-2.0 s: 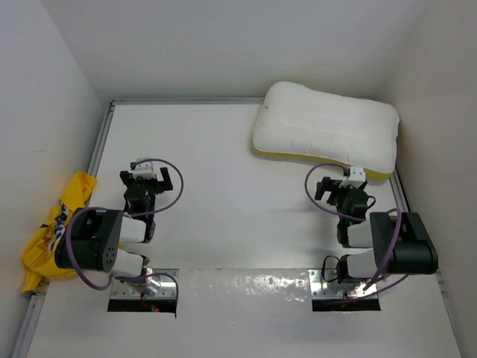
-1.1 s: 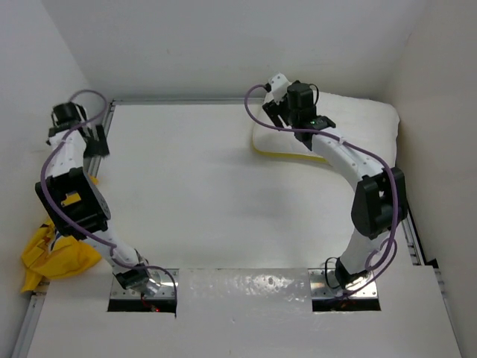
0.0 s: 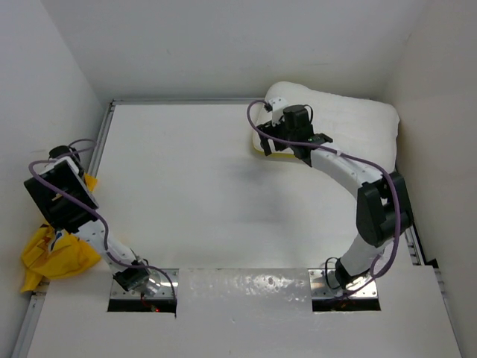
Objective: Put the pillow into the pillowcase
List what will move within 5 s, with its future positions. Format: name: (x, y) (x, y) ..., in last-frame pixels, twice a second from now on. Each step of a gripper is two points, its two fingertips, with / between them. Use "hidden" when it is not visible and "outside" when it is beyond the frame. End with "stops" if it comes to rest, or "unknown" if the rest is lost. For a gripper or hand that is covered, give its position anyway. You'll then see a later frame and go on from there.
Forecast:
yellow Pikachu pillowcase: (62, 239) (68, 220) (170, 110) (222, 139) (225, 144) (225, 144) (212, 142) (193, 140) (184, 145) (186, 173) (181, 185)
robot's left gripper: (76, 208)/(76, 208) (92, 130)/(92, 130) (184, 67)/(184, 67) (167, 109)/(184, 120) (144, 153)/(160, 166) (156, 161)/(171, 174) (143, 157)/(143, 157) (19, 12)/(19, 12) (103, 70)/(111, 72) (132, 93)/(146, 98) (115, 182)/(132, 186)
robot's right gripper: (263, 143)/(282, 133) (263, 139)/(282, 130) (258, 120)/(278, 109) (245, 106)/(263, 94) (226, 192)/(235, 175) (238, 200)/(242, 192) (241, 188)/(241, 188) (237, 122)/(237, 122) (243, 89)/(261, 88) (275, 116)/(276, 116) (262, 185)/(269, 182)

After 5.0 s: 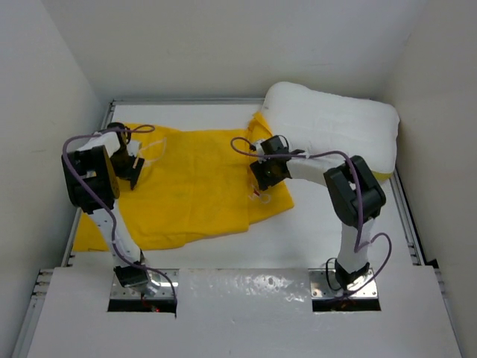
white pillow: (326, 130) (326, 130) (326, 130) (329, 129) (330, 132) (331, 141) (308, 180) (304, 187) (297, 187) (281, 186) (263, 174)
yellow Pikachu pillowcase: (181, 186) (183, 156) (180, 154) (180, 154) (183, 153) (186, 153) (186, 153) (186, 153) (183, 152) (177, 150) (177, 142)
robot's left gripper: (115, 184)/(133, 188) (140, 114)/(159, 121) (206, 105)/(217, 118) (208, 156)/(216, 165) (210, 156)/(210, 156) (208, 141)/(208, 141) (206, 137)/(209, 139) (199, 146)/(200, 146) (205, 136)/(205, 136) (209, 141)/(209, 141) (205, 150)/(205, 150)
robot's right gripper: (262, 185)/(272, 180) (231, 199)/(240, 185) (280, 117)/(298, 113) (293, 156)/(311, 142) (307, 144)/(307, 144) (319, 124)/(319, 124) (273, 192)/(290, 175) (260, 120)/(273, 109) (250, 156)/(253, 154) (235, 139)/(235, 139) (251, 118)/(252, 119)

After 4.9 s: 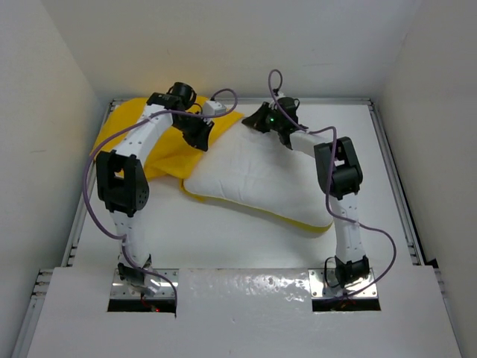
white pillow: (262, 174) (272, 175) (273, 176) (275, 174) (276, 167) (276, 165) (276, 160) (273, 145) (264, 152) (258, 152) (248, 157)
yellow Pikachu pillowcase: (176, 142) (182, 140) (182, 138) (182, 137) (185, 134) (187, 133) (188, 134) (188, 133) (179, 139) (173, 139) (170, 138)
robot's left gripper: (207, 149)/(207, 149) (185, 128)/(197, 137) (180, 156)/(193, 168) (192, 164)/(192, 164) (183, 150)/(187, 153) (174, 138)/(186, 149) (186, 152)/(186, 152) (193, 151)/(193, 151) (193, 134)/(204, 148) (214, 110)/(230, 119) (214, 113)/(214, 113)
robot's right gripper: (246, 120)/(246, 120) (256, 114)/(265, 110) (226, 186)/(237, 165) (232, 169)/(233, 169) (238, 150)/(238, 150) (235, 150)/(235, 150) (238, 142)/(238, 142) (238, 134)/(238, 134) (220, 143)/(238, 136) (256, 94)/(272, 94) (250, 122)/(250, 122)

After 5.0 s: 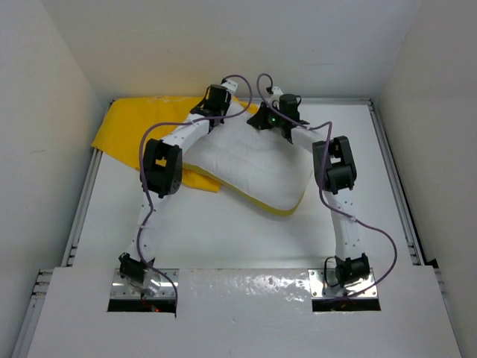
white pillow: (248, 156) (239, 190) (237, 198) (232, 199) (233, 195) (238, 189) (238, 189) (238, 186) (233, 165) stops
yellow Pikachu pillowcase: (170, 138) (174, 144) (175, 145) (175, 145) (180, 143) (189, 139) (192, 139) (192, 139) (192, 135) (188, 137) (188, 137)
robot's left gripper: (214, 113)/(214, 113) (211, 116)/(217, 123) (212, 129)/(215, 133) (226, 114)/(226, 114) (232, 137)/(232, 137) (180, 128)/(196, 139) (151, 189)/(169, 189) (172, 189)/(172, 189) (176, 175)/(176, 175) (183, 187)/(184, 188) (173, 121)/(186, 132)
robot's right gripper: (250, 122)/(250, 122) (241, 154)/(253, 152) (240, 145)/(250, 144) (231, 153)/(231, 153) (239, 135)/(239, 135) (252, 124)/(270, 125) (191, 172)/(208, 155) (204, 180)/(204, 180) (196, 142)/(196, 142) (180, 140)/(198, 139) (222, 120)/(229, 118)

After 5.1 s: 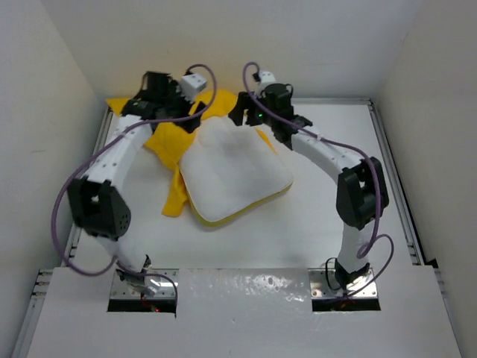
white pillow: (230, 166) (227, 166) (225, 166) (214, 163) (216, 163) (215, 163) (201, 168) (197, 167) (195, 167) (197, 171) (192, 104)
yellow Pikachu pillowcase: (188, 137) (188, 137) (188, 137) (197, 134) (198, 136) (201, 134) (195, 137) (197, 137) (198, 137) (203, 139) (203, 124)
robot's left gripper: (183, 111)/(198, 123) (205, 103)/(222, 114) (222, 110)/(222, 110) (239, 108)/(239, 108) (235, 141)/(236, 144) (169, 138)/(175, 141) (138, 197)/(157, 199) (126, 194)/(143, 195) (125, 187)/(145, 188) (153, 192)/(153, 192) (135, 101)/(135, 101)
robot's right gripper: (231, 114)/(246, 112) (249, 143)/(266, 144) (250, 144)/(250, 144) (239, 135)/(239, 135) (243, 131)/(247, 132) (271, 132)/(271, 132) (241, 179)/(241, 179) (246, 181)/(248, 181) (240, 172)/(253, 171) (245, 189)/(245, 189) (248, 97)/(248, 97)

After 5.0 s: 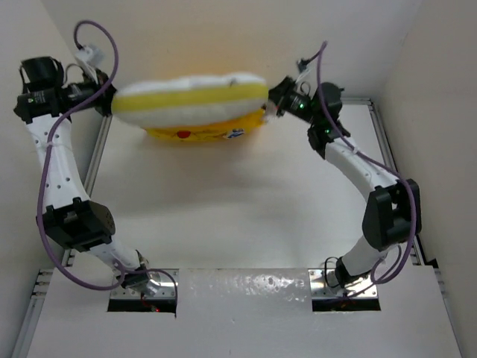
white pillow: (192, 102) (201, 49) (193, 27) (221, 62) (170, 93) (106, 120) (148, 123) (174, 126) (199, 115) (311, 79) (272, 163)
yellow Pikachu pillowcase: (203, 123) (201, 123) (187, 96) (222, 115) (171, 103) (109, 119) (149, 117) (171, 130) (196, 120) (311, 79) (277, 159)
robot's left gripper: (135, 100)/(135, 100) (110, 27)/(110, 27) outside (106, 14)/(106, 14) outside outside outside (209, 4)/(209, 4) outside/(221, 22) (175, 7)/(208, 30) (158, 96)/(183, 99)
robot's right gripper: (248, 97)/(248, 97) (262, 48)/(262, 48) (280, 18)/(280, 18) (301, 33)/(301, 33) outside outside (215, 70)/(235, 60) (192, 84)/(213, 77) (247, 73)/(247, 73) (329, 0)/(329, 0) (219, 126)/(220, 126)

